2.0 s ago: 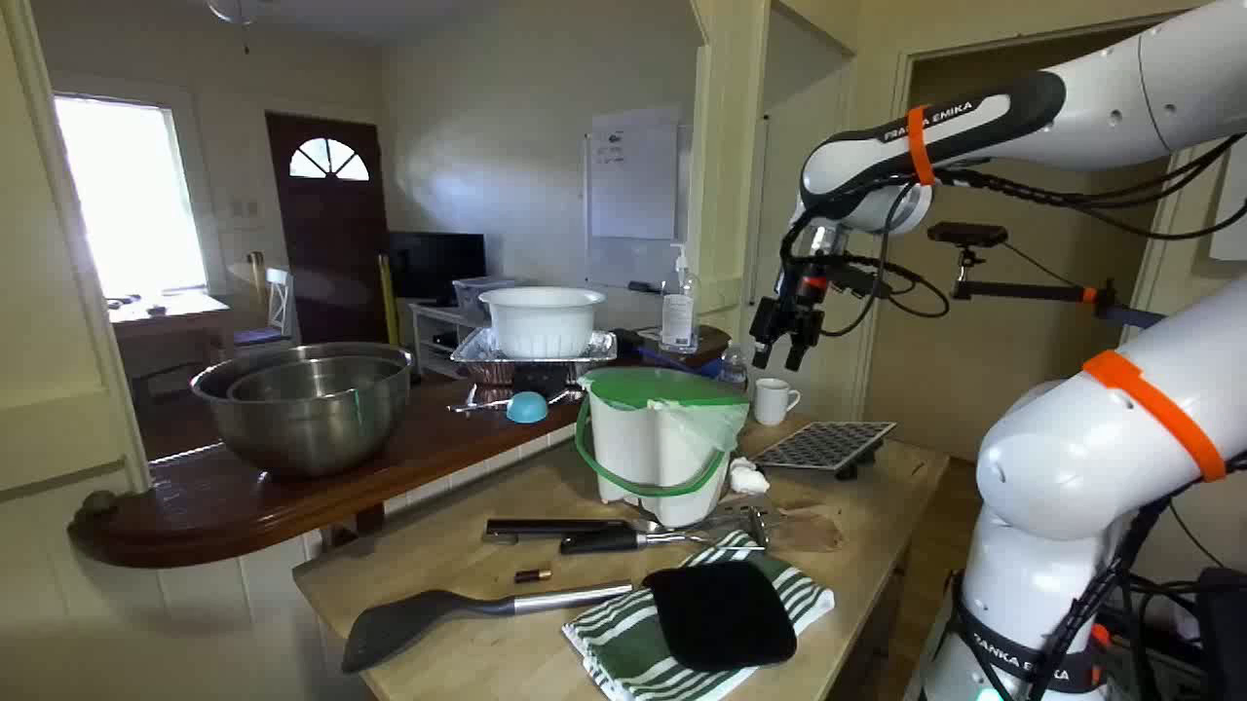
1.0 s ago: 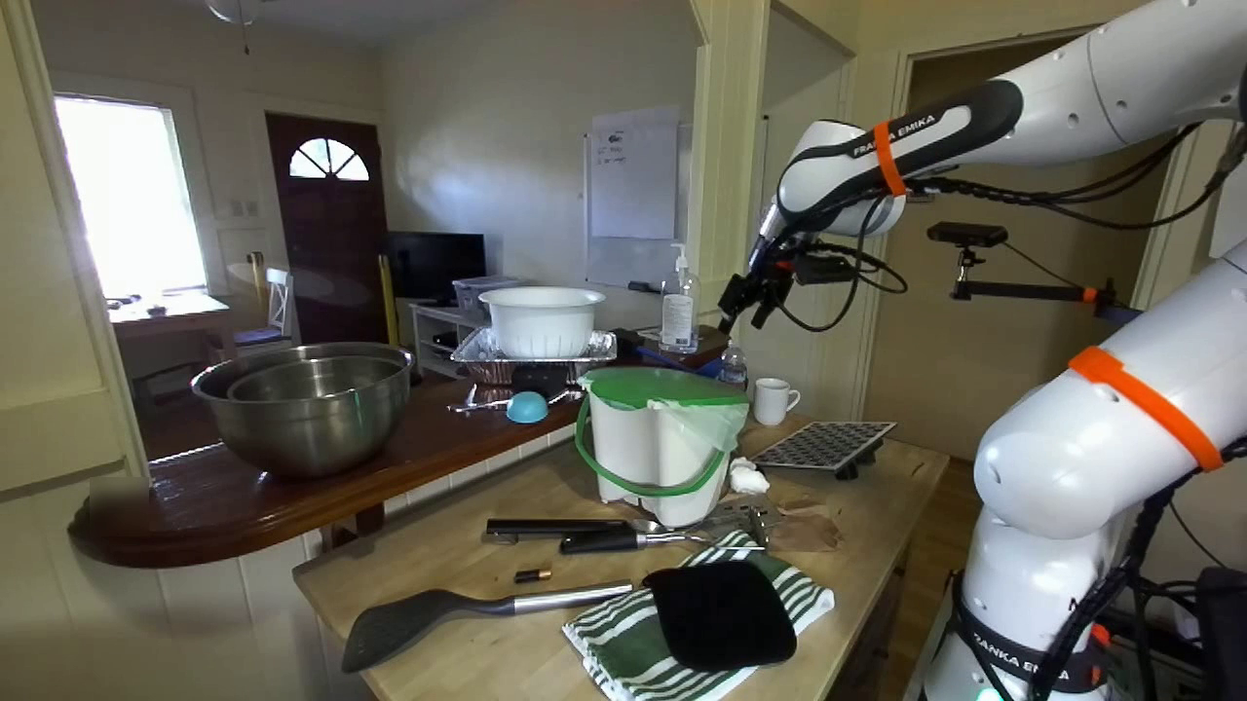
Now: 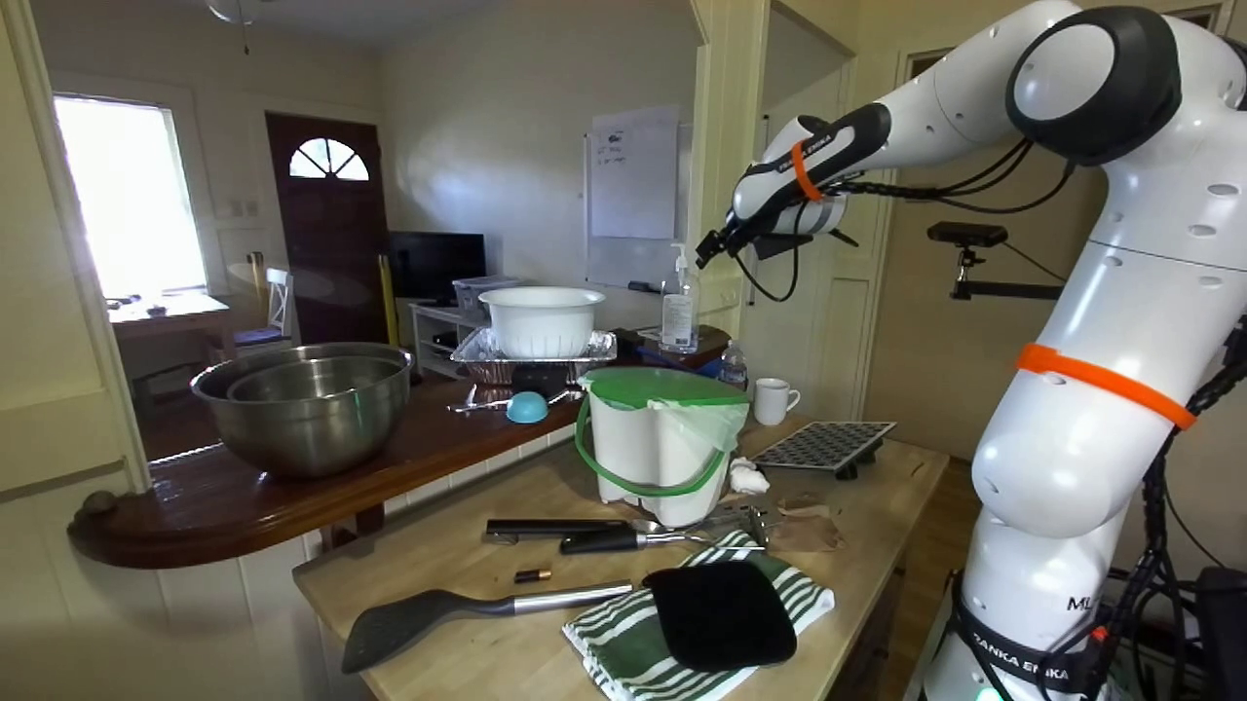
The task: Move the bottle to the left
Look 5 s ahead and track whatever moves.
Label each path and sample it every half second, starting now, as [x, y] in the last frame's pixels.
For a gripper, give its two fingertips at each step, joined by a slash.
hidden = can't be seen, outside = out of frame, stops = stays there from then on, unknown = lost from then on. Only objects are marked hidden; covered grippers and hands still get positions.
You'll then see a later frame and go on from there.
clear pump bottle: [678, 308] [678, 308] [678, 308] [678, 308] [678, 308] [678, 308] [678, 308] [678, 308] [679, 298] [693, 271] [721, 267]
gripper: [728, 256]/[700, 267] [713, 237]/[686, 247] [718, 231]/[694, 239] [720, 244]/[697, 253] [716, 246]/[694, 253] [714, 257]/[693, 262] [698, 255]/[680, 260] [683, 264]/[675, 266] [683, 259]/[675, 261] [695, 220]/[690, 221] [737, 218]/[732, 218]

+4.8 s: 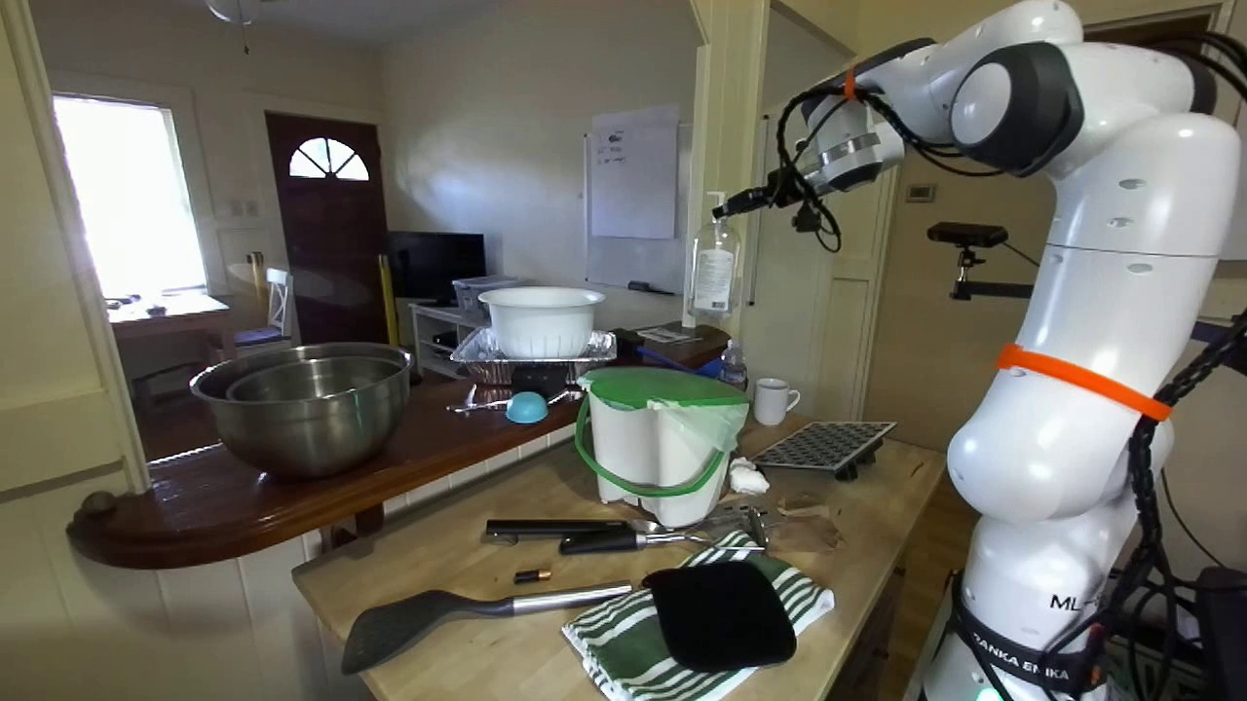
clear pump bottle: [713, 265] [733, 270] [745, 274] [755, 278] [766, 282] [717, 261] [668, 240] [611, 251] [581, 249] [521, 245] [481, 248]
gripper: [721, 217]/[716, 217] [741, 219]/[735, 219] [739, 222]/[733, 222] [745, 225]/[739, 225] [771, 230]/[765, 230] [753, 216]/[747, 216] [671, 180]/[669, 181] [589, 186]/[589, 188] [591, 185]/[591, 187] [529, 175]/[522, 176] [476, 190]/[467, 190]

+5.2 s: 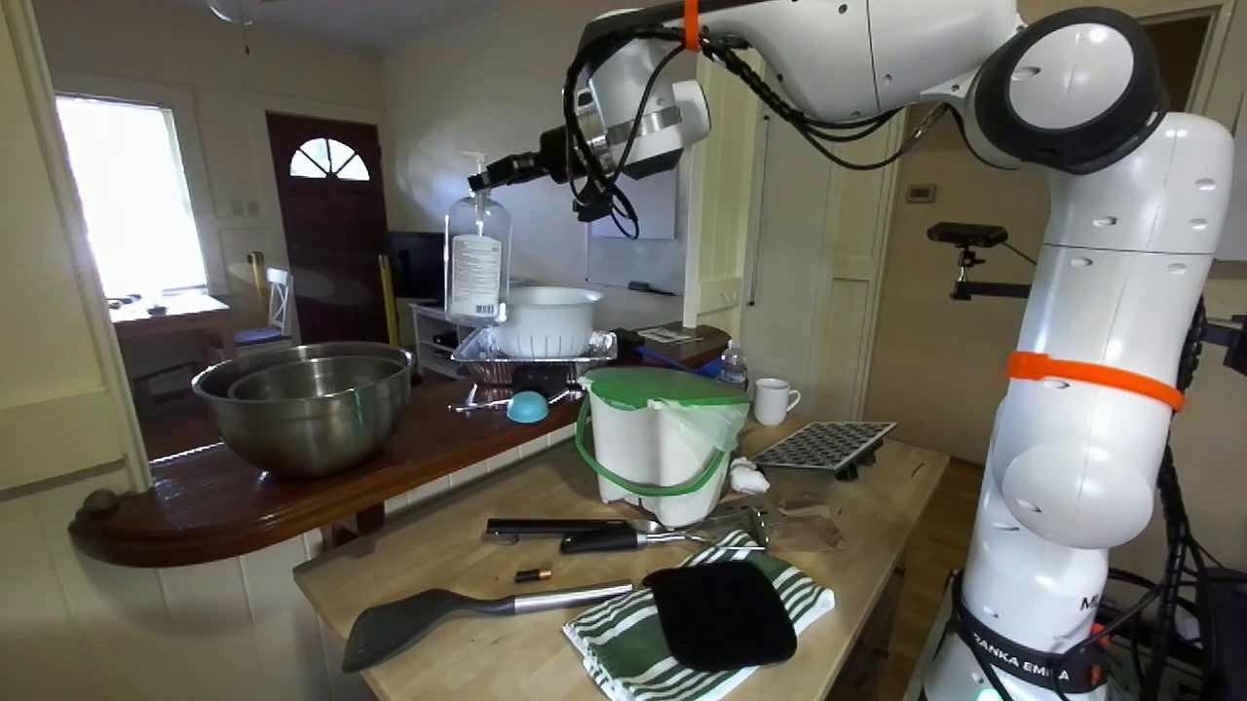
clear pump bottle: [475, 249] [466, 285] [458, 312] [452, 318] [451, 326] [454, 333] [453, 337] [452, 341] [446, 345] stops
gripper: [480, 186]/[470, 186] [465, 220]/[456, 222] [459, 249]/[449, 252] [453, 256]/[444, 260] [454, 267]/[445, 272] [457, 275]/[448, 281] [459, 281]/[450, 287] [458, 282]/[448, 286] [453, 283]/[443, 287] stops

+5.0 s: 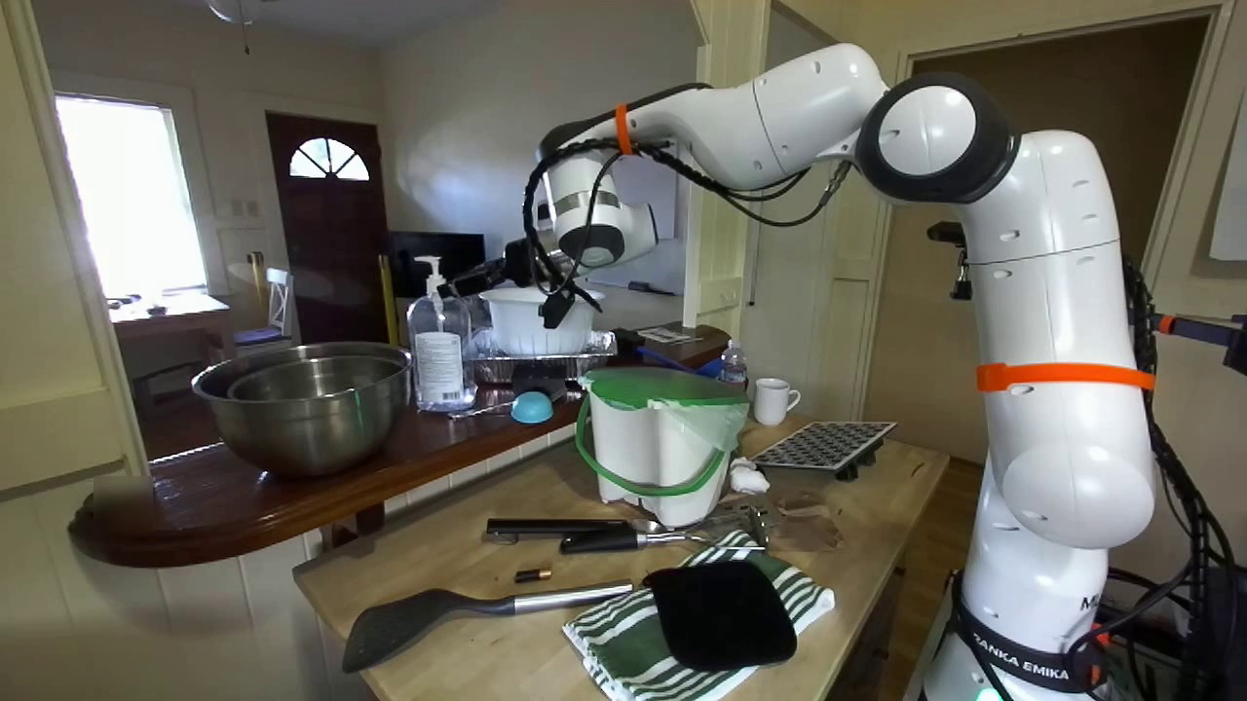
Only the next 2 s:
gripper: [456, 282]/[440, 294] [480, 281]/[457, 290] [562, 311]/[545, 322] [604, 299]/[593, 303] [603, 303]/[592, 307]

